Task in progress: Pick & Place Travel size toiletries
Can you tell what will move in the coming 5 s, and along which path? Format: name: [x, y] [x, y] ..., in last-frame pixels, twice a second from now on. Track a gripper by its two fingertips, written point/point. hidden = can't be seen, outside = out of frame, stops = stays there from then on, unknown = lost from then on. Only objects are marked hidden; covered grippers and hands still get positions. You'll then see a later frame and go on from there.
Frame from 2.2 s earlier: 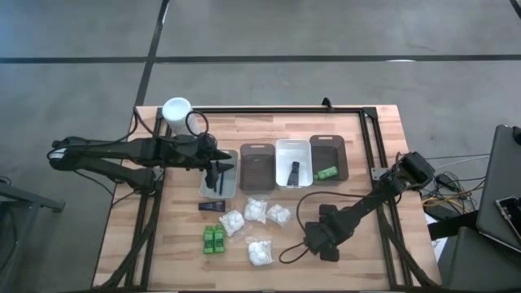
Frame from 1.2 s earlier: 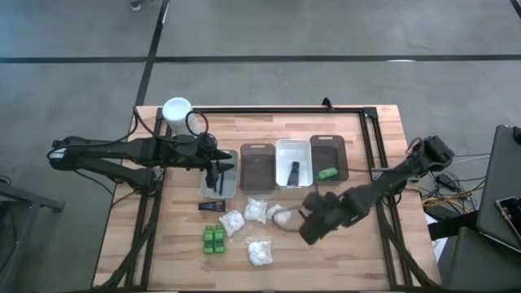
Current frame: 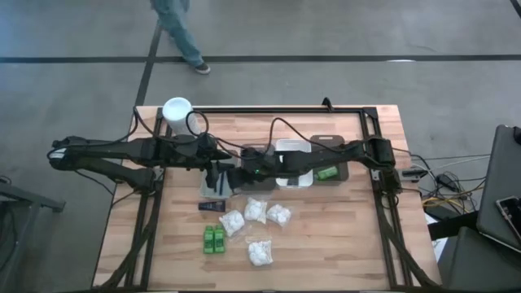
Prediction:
dark blue razor: [228, 178] [240, 176] [252, 174] [259, 173] [258, 173] [257, 173] [256, 172] [255, 171] hidden [221, 175] [223, 173]
robot's left gripper: [231, 157]/[234, 165] [232, 151]/[236, 159] [236, 145]/[240, 152] [253, 153]/[257, 158] [257, 155]/[261, 159] [259, 154]/[262, 158] [259, 155]/[261, 157] [254, 150]/[254, 152] [224, 159]/[226, 159] [221, 165]/[227, 166] [218, 170]/[220, 179]
robot's right gripper: [229, 177]/[230, 177] [244, 175]/[245, 175] [259, 172]/[259, 172] [256, 170]/[257, 170] [255, 166]/[256, 165] [255, 167]/[256, 166] [255, 166]/[255, 166] [253, 171]/[257, 169] [266, 172]/[275, 168] [267, 172]/[276, 168] [272, 178]/[283, 173]

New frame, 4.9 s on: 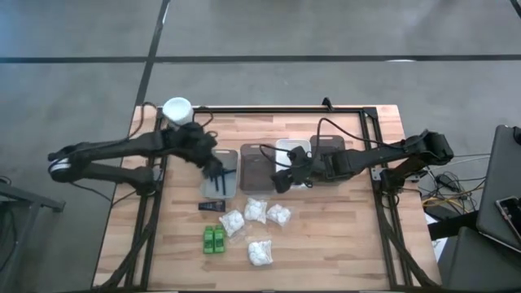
dark navy tube: [212, 207] [212, 207] [212, 207] [212, 207] [211, 209] [221, 201] [232, 191] [244, 181] [248, 179] [269, 171] hidden
robot's left gripper: [222, 165]/[226, 172] [194, 190]/[194, 203] [200, 199]/[200, 212] [205, 201]/[205, 214] [202, 208]/[202, 214] [196, 210]/[195, 216] [222, 177]/[222, 184] [242, 177]/[242, 184] [241, 176]/[242, 184] [228, 170]/[230, 188] [203, 178]/[205, 194]
robot's right gripper: [271, 177]/[282, 172] [273, 178]/[283, 174] [272, 178]/[284, 173] [272, 179]/[285, 173] [274, 179]/[285, 174] [271, 188]/[281, 183] [251, 185]/[259, 182] [250, 179]/[256, 177] [254, 179]/[256, 178] [272, 173]/[272, 173] [300, 161]/[300, 160]

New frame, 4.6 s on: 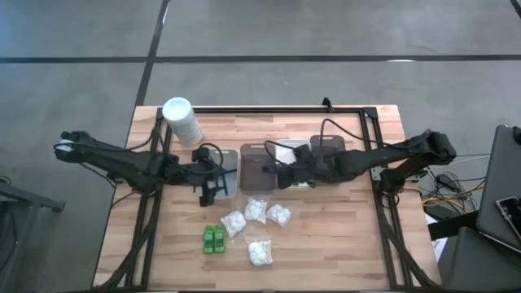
dark navy tube: [274, 170] hidden hidden [286, 174] stops
small green bottle: [208, 239] [208, 239] [208, 239] [208, 239] [208, 239] [208, 239] [208, 239] [208, 240] [210, 234] [221, 221] [235, 206]
robot's left gripper: [223, 170]/[226, 187] [202, 181]/[204, 196] [194, 195]/[194, 209] [195, 213]/[193, 226] [192, 225]/[201, 232] [199, 235]/[212, 241] [193, 241]/[204, 248] [195, 239]/[204, 248] [200, 237]/[203, 244] [215, 215]/[217, 224] [236, 199]/[236, 208]
robot's right gripper: [279, 170]/[279, 170] [300, 160]/[300, 160] [286, 169]/[294, 167] [284, 186]/[296, 184] [296, 201]/[310, 198] [297, 203]/[314, 197] [297, 204]/[315, 196] [297, 202]/[313, 195] [280, 215]/[291, 208] [258, 215]/[267, 208] [251, 210]/[261, 203]

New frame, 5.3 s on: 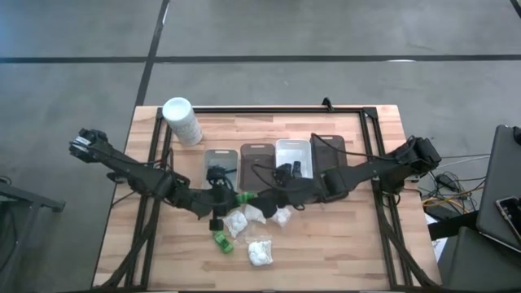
small green bottle: [244, 198] [248, 197] [252, 196] [253, 195] [258, 194] [273, 188] [300, 165] [316, 153] stops
robot's left gripper: [240, 195]/[240, 204] [245, 193]/[245, 202] [251, 195]/[251, 204] [251, 193]/[251, 202] [250, 192]/[251, 203] [230, 183]/[234, 201] [207, 192]/[212, 208] [204, 199]/[209, 213] [205, 202]/[208, 217] [217, 227]/[211, 244] [223, 234]/[215, 250]
robot's right gripper: [247, 202]/[257, 195] [250, 199]/[262, 192] [253, 198]/[263, 192] [254, 197]/[261, 193] [255, 195]/[258, 193] [277, 189]/[280, 187] [330, 158]/[334, 158] [316, 155]/[323, 156] [314, 177]/[328, 175] [308, 182]/[323, 173] [297, 199]/[312, 187]

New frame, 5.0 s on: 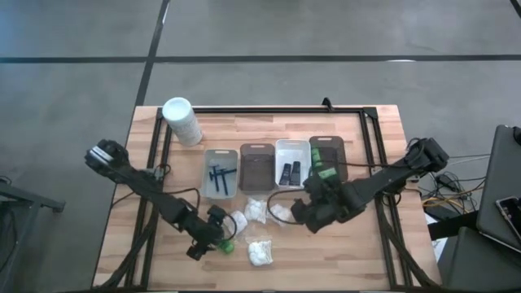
small green bottle: [222, 241] [223, 241] [223, 236] [233, 214] [244, 205] [247, 203] [249, 203] [268, 198] [325, 173] [329, 160] [328, 158]
robot's left gripper: [223, 234]/[215, 250] [222, 236]/[216, 248] [219, 231]/[216, 240] [231, 208]/[230, 218] [241, 198]/[240, 208] [245, 197]/[244, 207] [245, 196]/[244, 207] [234, 189]/[235, 205] [214, 189]/[217, 204] [205, 206]/[207, 220] [207, 207]/[208, 221]
robot's right gripper: [296, 200]/[311, 188] [289, 216]/[302, 204] [282, 227]/[295, 217] [250, 216]/[260, 211] [246, 211]/[258, 205] [247, 207]/[256, 203] [249, 205]/[253, 203] [260, 206]/[263, 205] [325, 176]/[330, 176] [328, 156]/[334, 156] [323, 158]/[334, 157]

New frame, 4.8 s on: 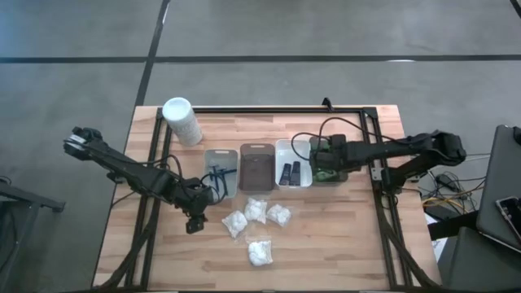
bag of cotton balls: [235, 224] [235, 224] [235, 224] [235, 224] [235, 221] [240, 209] [246, 194] [253, 180] [255, 174] [256, 171] [257, 168]
robot's left gripper: [205, 207]/[207, 220] [215, 213]/[215, 226] [232, 222]/[227, 237] [237, 233]/[229, 244] [242, 228]/[237, 235] [242, 227]/[241, 227] [241, 228]/[241, 229] [260, 174]/[260, 174] [263, 163]/[263, 163] [262, 155]/[262, 156] [256, 161]/[255, 168]
robot's right gripper: [325, 153]/[333, 153] [316, 164]/[331, 161] [310, 190]/[326, 183] [316, 204]/[332, 198] [316, 203]/[332, 197] [317, 203]/[331, 198] [317, 203]/[329, 198] [312, 198]/[322, 192] [313, 194]/[325, 189] stops

